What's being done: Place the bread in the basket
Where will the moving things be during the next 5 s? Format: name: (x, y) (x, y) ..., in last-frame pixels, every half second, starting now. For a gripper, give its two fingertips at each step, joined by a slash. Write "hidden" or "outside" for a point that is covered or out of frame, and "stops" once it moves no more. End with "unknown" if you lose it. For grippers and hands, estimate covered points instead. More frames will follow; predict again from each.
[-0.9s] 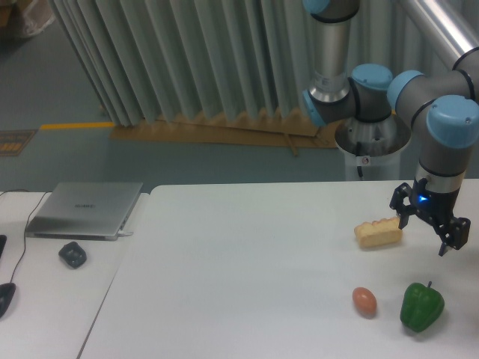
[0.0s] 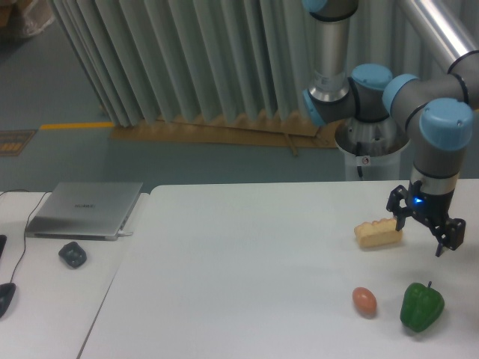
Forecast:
pale yellow bread piece: (379, 233) (379, 233) (379, 233) (379, 233) (379, 233) (379, 234) (379, 235) (402, 230) (444, 228) (478, 230) hidden
gripper: (438, 254)/(401, 230) (410, 254)/(379, 228) (383, 243)/(363, 214) (394, 233)/(374, 205) (395, 237)/(374, 208) (394, 235)/(381, 218) (391, 233)/(384, 224) (406, 224)/(398, 216) (472, 219)/(460, 212) outside outside

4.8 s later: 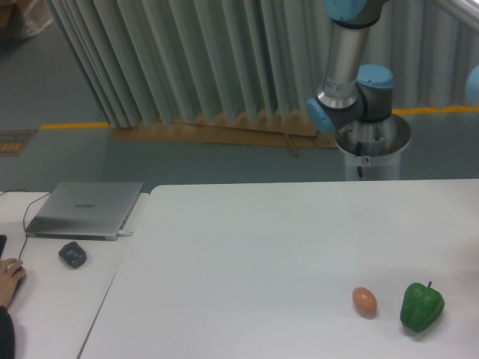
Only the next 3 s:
gripper: outside outside outside outside outside (448, 239)/(413, 213) (433, 231)/(399, 205)

